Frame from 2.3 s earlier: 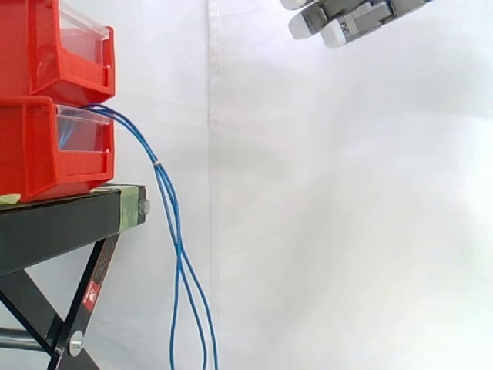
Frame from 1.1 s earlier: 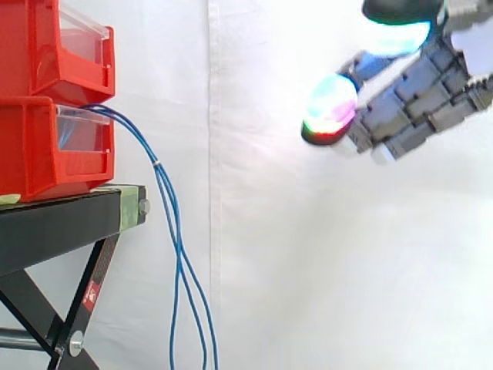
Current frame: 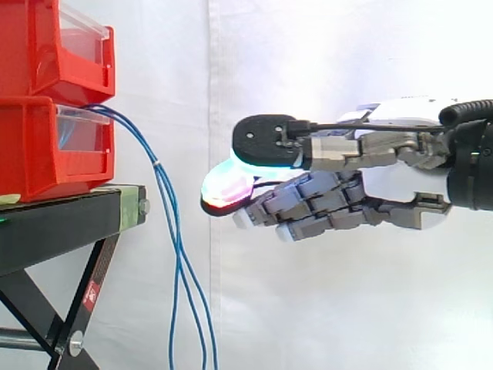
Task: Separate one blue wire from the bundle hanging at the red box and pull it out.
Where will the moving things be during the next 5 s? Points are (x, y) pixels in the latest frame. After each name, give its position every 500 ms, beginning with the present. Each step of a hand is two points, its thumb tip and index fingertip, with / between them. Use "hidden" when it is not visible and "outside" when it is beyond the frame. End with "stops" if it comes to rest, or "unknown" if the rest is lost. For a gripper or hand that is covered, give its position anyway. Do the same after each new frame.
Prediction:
bundle of blue wires: (173, 219) (173, 219) (173, 219) (176, 219) (183, 217) (178, 215) (173, 215) (169, 212) (165, 197) (164, 188) (157, 194)
five-fingered robot hand: (235, 153)/(210, 198) (191, 163)/(175, 208) (146, 173)/(140, 218) (146, 173)/(146, 209) (149, 161)/(148, 200) (138, 145)/(138, 187) (131, 141)/(130, 182) (126, 132)/(121, 172) (124, 103)/(110, 145) (125, 87)/(103, 130) (122, 95)/(97, 137)

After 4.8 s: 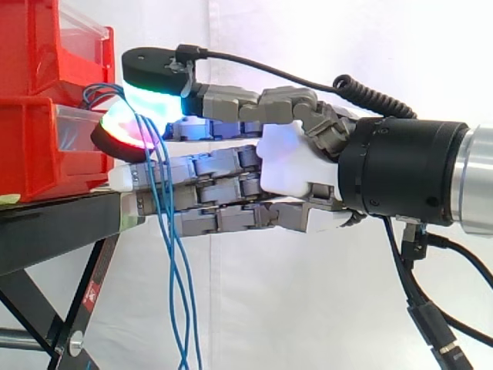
bundle of blue wires: (163, 187) (153, 199) (163, 202) (183, 203) (193, 201) (209, 198) (235, 190) (227, 173) (222, 159) stops
five-fingered robot hand: (126, 85)/(101, 129) (120, 104)/(94, 145) (130, 109)/(104, 150) (147, 106)/(121, 148) (153, 100)/(130, 143) (165, 92)/(143, 137) (185, 82)/(163, 128) (179, 52)/(154, 98) (178, 33)/(149, 76) stops

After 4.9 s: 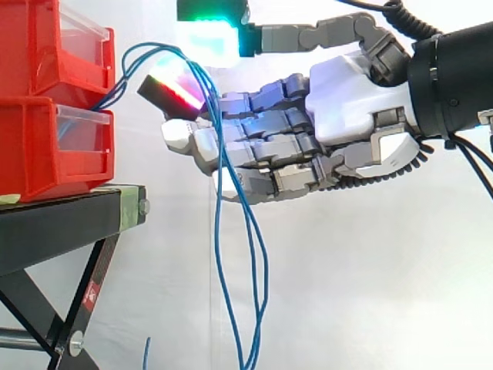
bundle of blue wires: (222, 156) (233, 158) (258, 154) (226, 159) (236, 158) (274, 149) (290, 146) (273, 152) (304, 141) (326, 134) (319, 139)

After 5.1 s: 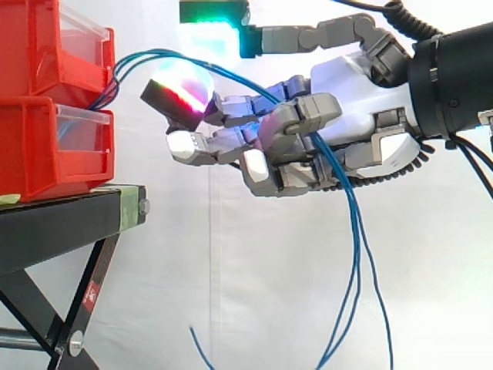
bundle of blue wires: (317, 140) (318, 140) (329, 143) (357, 138) (361, 141) (365, 144) (368, 147) (371, 150) (371, 150) (367, 148) (348, 132)
five-fingered robot hand: (182, 32)/(153, 76) (183, 33)/(153, 77) (190, 41)/(166, 85) (210, 46)/(191, 89) (210, 57)/(193, 100) (211, 67)/(195, 111) (211, 77)/(198, 121) (213, 87)/(202, 129) (212, 86)/(201, 130) (207, 77)/(195, 123) (199, 31)/(178, 79)

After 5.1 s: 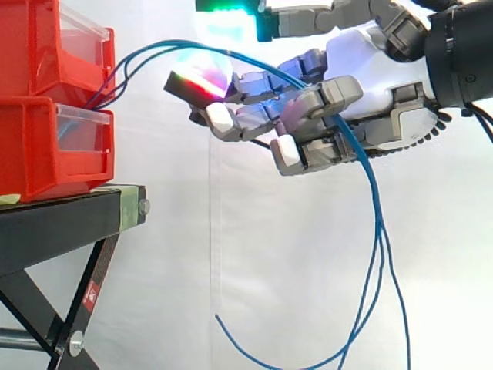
bundle of blue wires: (344, 128) (351, 142) (352, 144) (351, 144) (349, 144) stops
five-fingered robot hand: (197, 20)/(174, 68) (218, 42)/(194, 85) (222, 44)/(199, 88) (216, 43)/(196, 93) (215, 52)/(195, 93) (213, 61)/(194, 92) (214, 44)/(194, 92) (214, 36)/(193, 92) (214, 42)/(193, 92) (214, 47)/(193, 92) (214, 54)/(192, 92)

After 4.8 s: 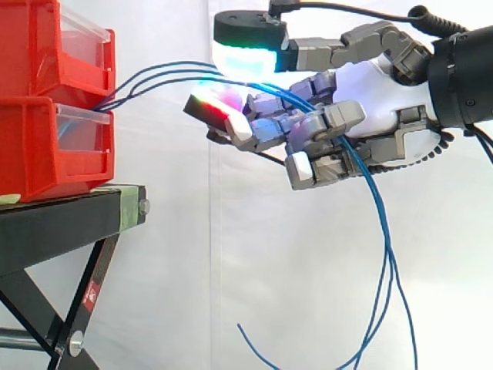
bundle of blue wires: (347, 144) (346, 144) (345, 144) (343, 142) (340, 140) (339, 141) (333, 142) (331, 142) (331, 142) (331, 142) (323, 144)
five-fingered robot hand: (214, 51)/(193, 92) (214, 59)/(192, 91) (214, 68)/(192, 91) (212, 51)/(192, 89) (210, 45)/(190, 85) (210, 53)/(190, 86) (210, 42)/(190, 82) (213, 26)/(188, 79) (212, 34)/(189, 80) (210, 40)/(189, 82) (210, 42)/(189, 82)

